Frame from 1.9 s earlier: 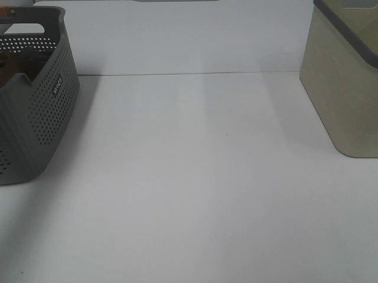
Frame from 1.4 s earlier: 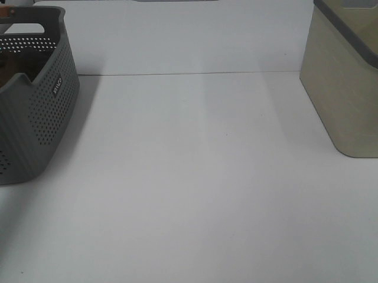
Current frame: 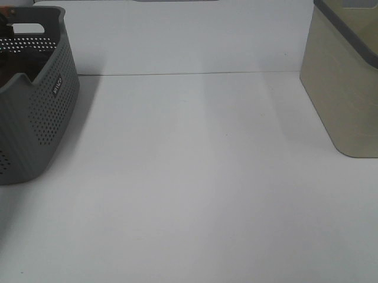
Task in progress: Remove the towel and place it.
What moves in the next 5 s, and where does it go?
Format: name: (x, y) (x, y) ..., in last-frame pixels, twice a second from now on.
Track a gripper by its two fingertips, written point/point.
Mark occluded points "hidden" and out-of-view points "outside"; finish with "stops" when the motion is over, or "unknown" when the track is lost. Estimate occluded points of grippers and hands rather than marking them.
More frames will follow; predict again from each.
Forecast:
brown towel: (12, 71) (12, 71) (12, 70) (12, 58) (25, 40) (60, 35) (95, 36) (129, 46) (126, 43) (113, 36) (105, 35)
right gripper: outside outside outside outside outside outside (357, 158)/(357, 139) (295, 106)/(293, 89) (237, 89)/(238, 69) (181, 82)/(188, 58) (139, 83)/(144, 55)

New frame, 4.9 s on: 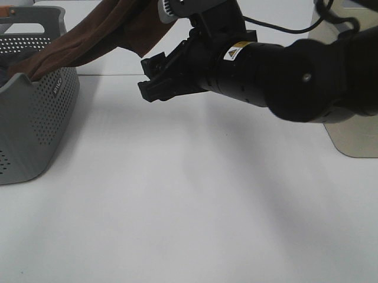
brown towel: (103, 34) (110, 35) (119, 37) (108, 34) (104, 33) (111, 34) (118, 35) (122, 35) stops
right gripper: (141, 92)/(144, 64) (138, 60)/(149, 34) (184, 72)/(197, 52) (143, 85)/(153, 61) (132, 88)/(141, 64) (132, 68)/(144, 45) (131, 48)/(146, 25) (133, 41)/(150, 18) (138, 43)/(156, 18) (147, 47)/(162, 20) (149, 60)/(164, 33)

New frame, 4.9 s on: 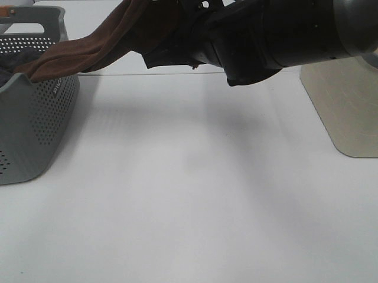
brown towel: (123, 35) (125, 38) (122, 42) (121, 47) (168, 50) (206, 55) (208, 64) (200, 42) (194, 40) (194, 51) (196, 56)
right gripper: (146, 61)/(162, 32) (165, 55)/(171, 39) (162, 55)/(164, 46) (155, 57)/(158, 53) (250, 68)/(254, 68) outside outside outside outside outside outside

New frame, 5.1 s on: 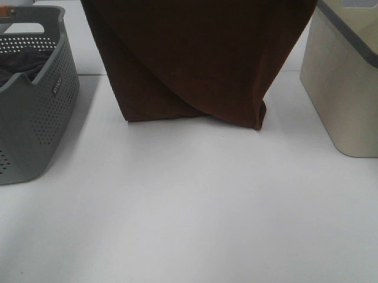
brown towel: (196, 57) (198, 96) (199, 166) (201, 194) (203, 202) stops
left gripper: outside (43, 59)/(47, 59) (46, 204)/(52, 204) outside outside outside (28, 93)/(85, 93) (51, 95)/(99, 95) (86, 92)/(126, 95) (99, 92)/(137, 96) (104, 92)/(140, 98)
right gripper: outside (316, 94)/(321, 96) (355, 199)/(360, 200) (369, 246)/(374, 249) (369, 263)/(377, 268) (352, 245)/(373, 249) (307, 161)/(350, 154) (262, 98)/(306, 93) (237, 96)/(274, 90) (234, 107)/(266, 101) (237, 117)/(266, 111)

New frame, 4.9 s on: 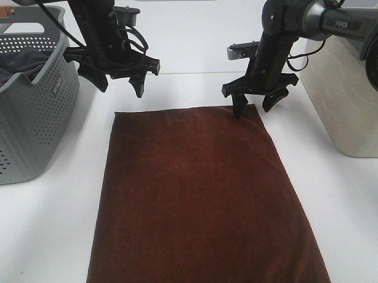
brown towel: (201, 201) (201, 201) (201, 201) (201, 201) (201, 201) (201, 201) (204, 200) (206, 199) (206, 199) (204, 197) (198, 191)
left gripper: (104, 92)/(140, 98) (104, 92)/(140, 98) (104, 92)/(140, 98) (103, 92)/(139, 98) (103, 91)/(139, 98) (103, 91)/(139, 98) (107, 96)/(141, 101) (110, 108)/(141, 111) (119, 116)/(137, 117) (132, 113)/(137, 113) (139, 87)/(142, 87)
right gripper: (237, 118)/(266, 111) (239, 115)/(266, 108) (242, 111)/(265, 105) (244, 109)/(265, 103) (245, 111)/(265, 105) (248, 112)/(259, 110) (255, 108)/(258, 108) (259, 107)/(262, 106) (259, 108)/(262, 107) (258, 105)/(261, 104) (253, 87)/(257, 87)

